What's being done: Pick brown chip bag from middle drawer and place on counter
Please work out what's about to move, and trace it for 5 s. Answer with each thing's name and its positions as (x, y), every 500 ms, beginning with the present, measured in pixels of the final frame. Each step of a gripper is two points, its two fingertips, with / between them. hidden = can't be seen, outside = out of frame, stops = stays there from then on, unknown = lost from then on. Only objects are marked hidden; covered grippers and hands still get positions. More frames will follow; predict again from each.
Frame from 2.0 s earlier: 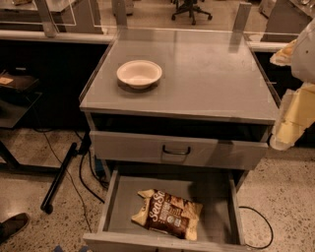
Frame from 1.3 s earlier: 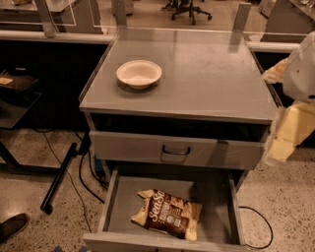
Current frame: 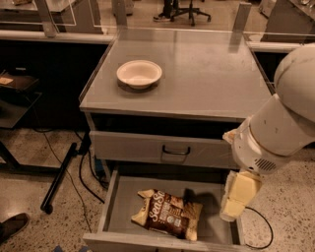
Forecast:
robot gripper with yellow fingers: (226, 218)/(223, 136) (218, 225)/(219, 148) (209, 232)/(215, 159) (195, 246)/(206, 178) (177, 250)/(191, 193) (174, 250)/(189, 193) (165, 250)/(183, 195) (156, 239)/(175, 190) (158, 240)/(177, 191) (157, 233)/(177, 189) (157, 230)/(177, 190)

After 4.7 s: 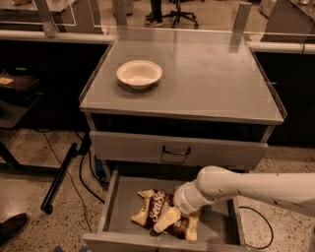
brown chip bag: (168, 215) (168, 215) (168, 215) (168, 215) (168, 215) (166, 218) (166, 218) (165, 218) (167, 214) (177, 201) (197, 196)
robot gripper with yellow fingers: (157, 230)/(177, 188) (157, 230)/(176, 190) (157, 229)/(176, 192) (157, 231)/(175, 194) (156, 233)/(174, 196) (159, 226)/(170, 204) (161, 223)/(168, 208) (162, 221)/(167, 210) (163, 217)/(168, 206) (172, 205)/(176, 195) (190, 199)/(194, 189)

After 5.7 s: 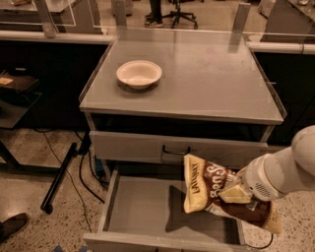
brown chip bag: (230, 194) (229, 183) (243, 165) (265, 143) (280, 125) (247, 105) (220, 88) (196, 72) (200, 63) (219, 57) (226, 59)
robot gripper with yellow fingers: (221, 195)/(225, 187) (220, 184)/(224, 176) (234, 167)/(238, 158) (255, 146)/(260, 137) (269, 128)/(274, 120) (237, 107)/(240, 98) (211, 90)/(214, 81) (188, 75)/(192, 67) (192, 66)/(196, 59) (210, 60)/(214, 54) (214, 61)/(224, 54)

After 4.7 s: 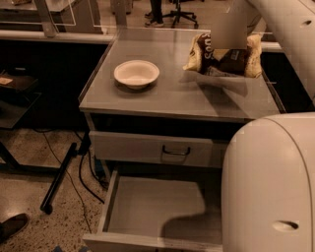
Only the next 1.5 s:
brown chip bag: (225, 55) (226, 60) (227, 65) (228, 69)
robot gripper with yellow fingers: (216, 59)/(220, 52) (213, 62)/(226, 54) (211, 64)/(233, 57) (210, 66)/(237, 58)

